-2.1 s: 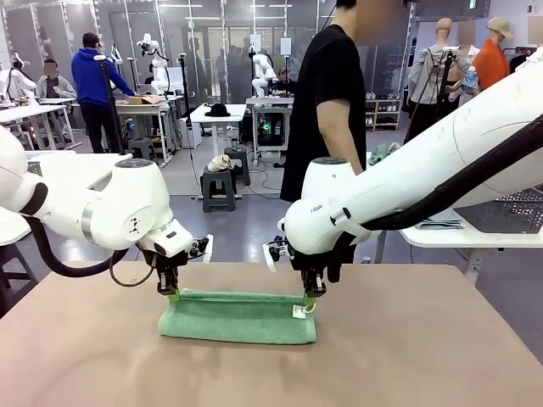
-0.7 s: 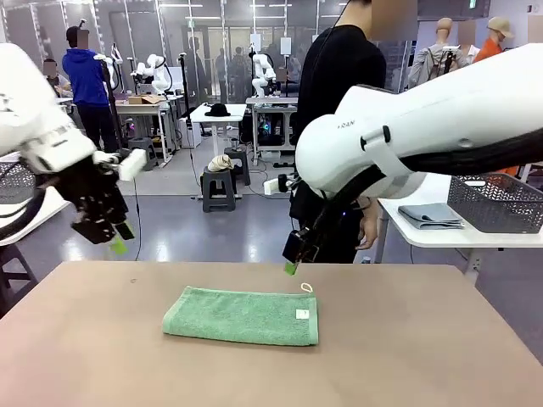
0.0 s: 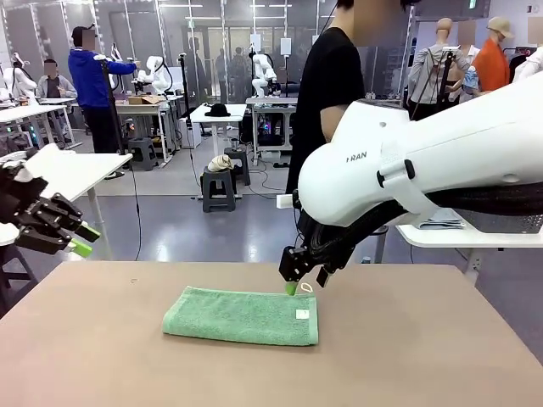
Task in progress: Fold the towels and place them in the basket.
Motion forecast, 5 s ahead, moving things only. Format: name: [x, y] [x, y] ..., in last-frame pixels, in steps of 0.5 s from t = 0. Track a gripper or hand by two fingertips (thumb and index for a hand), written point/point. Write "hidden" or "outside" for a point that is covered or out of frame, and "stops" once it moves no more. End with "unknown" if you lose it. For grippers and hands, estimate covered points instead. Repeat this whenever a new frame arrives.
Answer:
light green towel: [242, 316] [242, 316] [242, 316] [242, 316] [242, 316] [242, 316] [242, 316] [242, 317] [244, 318] [256, 319] [271, 321]
dark green towel: hidden hidden hidden hidden [390, 151] [405, 142] [420, 134] [410, 147] [380, 176] [380, 181] [381, 182]
hand on the left: outside outside outside outside [415, 106]/[419, 111] [424, 107]/[430, 114] [434, 109]/[440, 117] [427, 129]/[431, 139] [407, 159]/[407, 169] outside outside
robot's left gripper: [88, 254]/[95, 240] [78, 260]/[87, 245] stops
robot's right gripper: [319, 285]/[289, 291] [318, 283]/[289, 289] [324, 291]/[295, 295] [333, 304]/[304, 303] [332, 312]/[304, 309] [322, 313]/[294, 308] [321, 317]/[293, 311] [312, 318]/[300, 316] [308, 317]/[306, 317] [313, 318]/[310, 318] [349, 317]/[346, 317]

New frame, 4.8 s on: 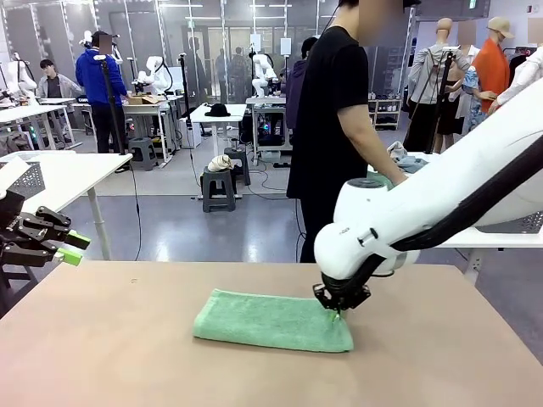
light green towel: [272, 321] [270, 320] [267, 318] [263, 316] [255, 316] [247, 315] stops
dark green towel: [381, 182] hidden hidden hidden hidden hidden hidden hidden hidden [436, 209] [432, 209]
robot's right gripper: [336, 319]/[333, 319] [353, 308]/[349, 309] [325, 286]/[322, 287] [272, 284]/[269, 285] [250, 283]/[247, 283] [231, 296]/[227, 297] [227, 297]/[216, 299] [227, 297]/[199, 299] [247, 296]/[213, 301] [298, 277]/[266, 279] [307, 281]/[276, 282]

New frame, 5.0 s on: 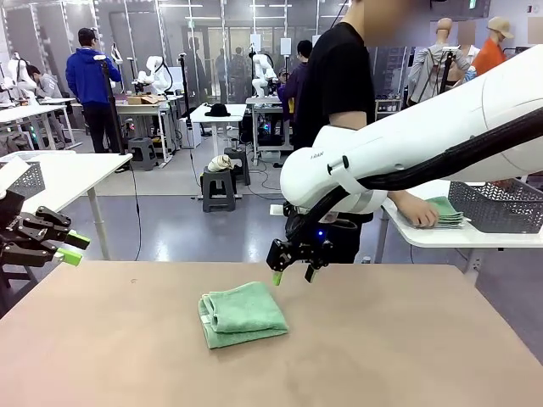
white towel: hidden hidden hidden hidden hidden hidden hidden hidden [394, 146] [392, 139] [389, 135]
hand on the left: [435, 212]/[435, 224] [372, 222]/[374, 232] [350, 224]/[346, 235] [360, 227]/[355, 239] [363, 236]/[357, 247] outside outside outside outside outside outside
hand on the right: outside outside outside outside outside outside [377, 148]/[386, 148] [380, 149]/[389, 148] [386, 138]/[391, 142] [388, 120]/[391, 128] [384, 115]/[389, 124]
robot's right gripper: [307, 281]/[276, 282] [306, 280]/[275, 282] [306, 280]/[275, 282] [306, 281]/[275, 282] [290, 289]/[258, 290] [284, 305]/[252, 307] [281, 304]/[249, 306] [279, 300]/[248, 302] [279, 304]/[248, 306] [271, 308]/[254, 309] [265, 308]/[264, 308]

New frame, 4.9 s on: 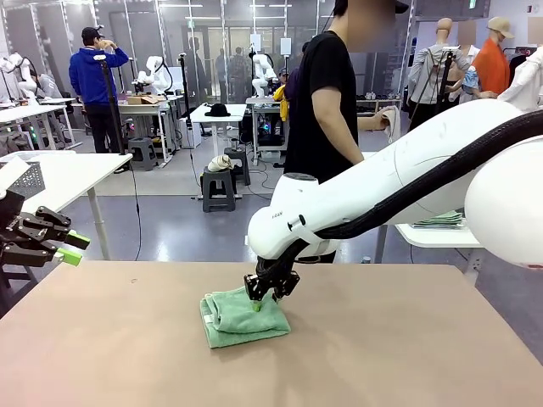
light green towel: [244, 316] [289, 308] [333, 299] [396, 291] [415, 287] stops
white towel: [390, 133] [386, 144] [382, 155] [380, 158] [370, 167] [347, 181] [321, 192] [295, 199] [297, 202] [307, 205] [307, 207]
hand on the left: outside outside [384, 138]/[380, 151] [388, 135]/[381, 147] [367, 146]/[362, 156] [343, 153]/[338, 163] [318, 158]/[312, 169] [292, 163]/[285, 174] [297, 163]/[291, 173] [310, 161]/[304, 171] [312, 163]/[306, 172]
hand on the right: [384, 115]/[389, 124] outside outside outside [363, 148]/[367, 157] [345, 153]/[348, 163] [321, 159]/[322, 171] [295, 166]/[295, 178] [298, 167]/[296, 179] [309, 168]/[305, 179] [309, 171]/[304, 181]
robot's right gripper: [266, 308]/[261, 309] [279, 305]/[276, 306] [347, 296]/[345, 296] [421, 290]/[419, 290] [438, 286]/[431, 286] [449, 284]/[428, 284] [475, 245]/[450, 244] [522, 195]/[484, 189] [498, 191]/[454, 187] stops

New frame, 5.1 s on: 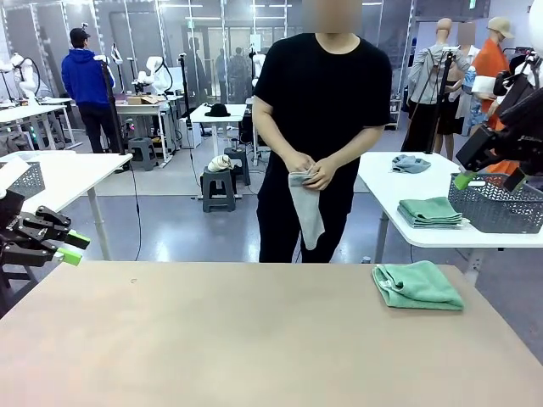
white towel: [307, 207] [280, 221] [261, 216] [242, 210] [247, 326] [244, 336] stops
hand on the left: [312, 164]/[305, 173] [251, 181]/[249, 190] [206, 151]/[204, 164] [161, 121]/[160, 137] [183, 255]/[183, 270] [192, 275]/[193, 286] [194, 260]/[189, 278] [199, 242]/[202, 258] [193, 256]/[189, 267] [232, 256]/[226, 266] outside
hand on the right: [309, 171]/[304, 181] [298, 193]/[300, 201] [309, 160]/[309, 170] [321, 127]/[318, 140] [321, 258]/[317, 272] [311, 280]/[312, 291] [305, 276]/[313, 283] [324, 236]/[338, 249] [319, 210]/[323, 219] outside outside
robot's left gripper: [78, 261]/[86, 246] [78, 261]/[86, 246] [78, 261]/[86, 246] [78, 261]/[86, 246] [78, 261]/[86, 246] [78, 261]/[86, 246] [78, 261]/[86, 246] [78, 261]/[86, 246] [75, 256]/[91, 227] [146, 264]/[158, 233] [171, 310]/[176, 280]
robot's right gripper: [501, 191]/[457, 187] [501, 191]/[457, 187] [501, 191]/[457, 187] [501, 191]/[457, 187] [501, 191]/[457, 187] [501, 191]/[457, 187] [501, 191]/[457, 187] [501, 191]/[457, 187] [487, 187]/[447, 185] [379, 198]/[355, 214] [318, 271]/[318, 299]

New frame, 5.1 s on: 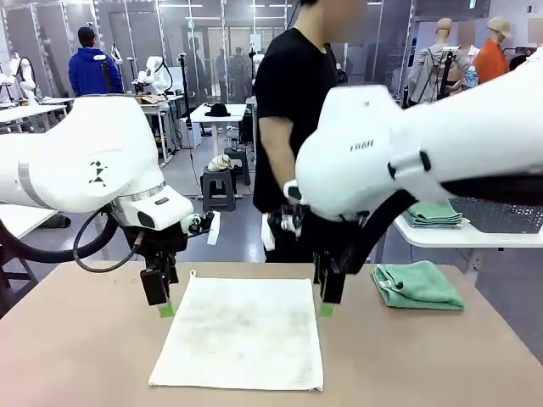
blue-grey towel: hidden hidden hidden [410, 170] [402, 174] [389, 181] [380, 186] [404, 167] [451, 131] [425, 178] [413, 183]
hand on the left: outside outside outside [401, 168]/[399, 178] [409, 159]/[408, 169] [406, 166]/[404, 177] [404, 182]/[400, 193] [424, 159]/[423, 169] [459, 109]/[463, 118] [418, 172]/[416, 183] [401, 186]/[397, 196]
hand on the right: outside outside outside [393, 152]/[395, 158] outside outside [378, 150]/[379, 159] [393, 129]/[395, 138] [417, 95]/[422, 103] outside outside
robot's left gripper: [168, 314]/[175, 284] [163, 319]/[172, 288] [157, 329]/[168, 297] [130, 369]/[148, 333] [136, 388]/[154, 348] [141, 391]/[159, 351] [144, 394]/[161, 354] [146, 397]/[163, 357] [147, 399]/[164, 359] outside/[166, 368] [158, 400]/[168, 376]
robot's right gripper: [319, 285]/[322, 313] [320, 303]/[326, 331] [318, 305]/[325, 335] [326, 332]/[331, 367] [324, 349]/[328, 385] [321, 359]/[321, 396] [320, 368]/[319, 405] [318, 372]/outside [318, 371]/outside [319, 375]/outside [319, 385]/outside

